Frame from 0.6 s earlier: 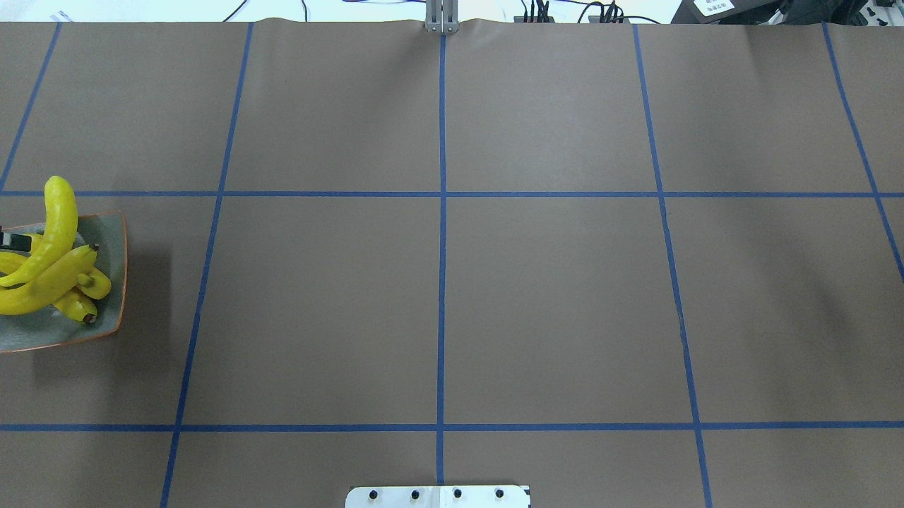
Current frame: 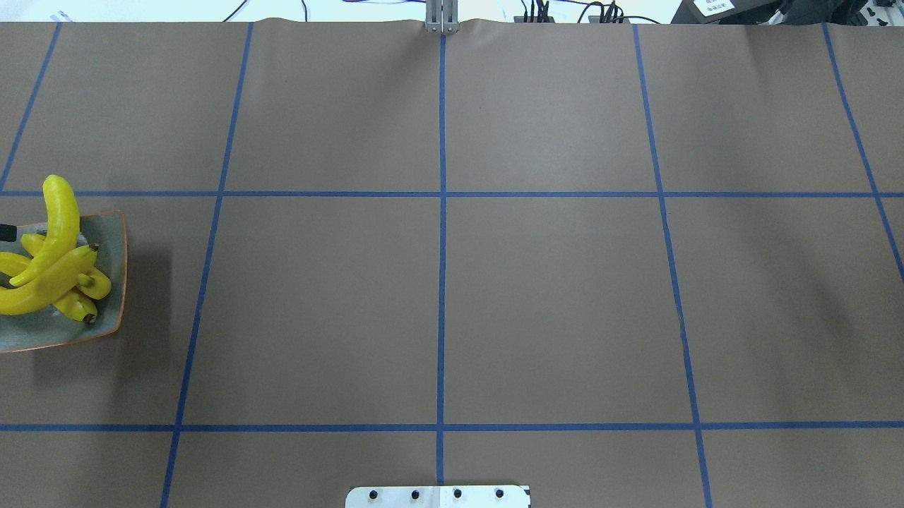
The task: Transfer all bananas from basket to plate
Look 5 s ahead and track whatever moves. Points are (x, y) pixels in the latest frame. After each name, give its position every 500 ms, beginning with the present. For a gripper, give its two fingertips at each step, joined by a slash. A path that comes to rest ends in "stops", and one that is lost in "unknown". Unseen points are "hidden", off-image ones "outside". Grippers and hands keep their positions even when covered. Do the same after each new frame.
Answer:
robot's left gripper: outside/(18, 237) outside outside outside outside outside outside outside outside outside outside

